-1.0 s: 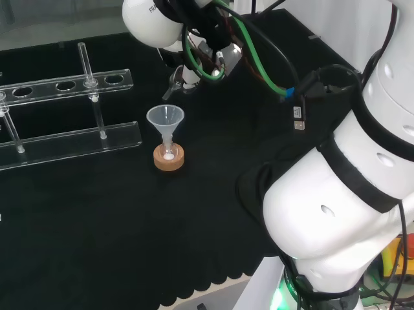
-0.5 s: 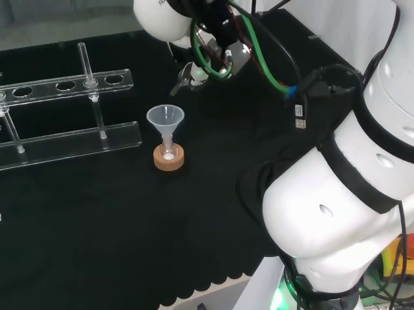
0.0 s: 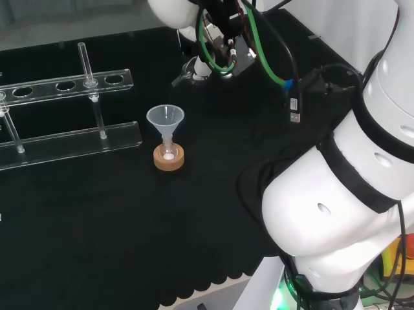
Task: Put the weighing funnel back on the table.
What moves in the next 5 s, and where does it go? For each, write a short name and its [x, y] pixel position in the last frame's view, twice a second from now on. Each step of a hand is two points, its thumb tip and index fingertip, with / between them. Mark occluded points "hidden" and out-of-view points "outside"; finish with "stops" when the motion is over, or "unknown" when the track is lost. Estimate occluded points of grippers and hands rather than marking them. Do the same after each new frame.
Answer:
glass weighing funnel: [187, 71] [191, 60] [201, 57] [215, 68] [231, 78] [237, 90] [234, 102] [234, 112] [231, 119] stops
white robot hand: [196, 80]/[199, 62] [195, 69]/[206, 56] [201, 67]/[215, 56] [212, 76]/[227, 66] [227, 85]/[241, 75] [232, 96]/[245, 87] [228, 108]/[241, 99] [228, 118]/[241, 108] [225, 125]/[237, 115] [221, 129]/[235, 119] [219, 129]/[234, 120]

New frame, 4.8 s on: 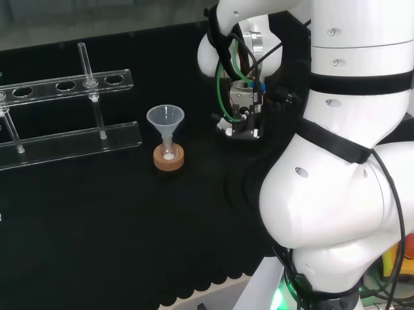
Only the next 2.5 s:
white robot hand: [220, 130]/[234, 120] [217, 127]/[234, 121] [213, 120]/[235, 114] [208, 111]/[237, 106] [203, 92]/[243, 87] [197, 84]/[244, 78]

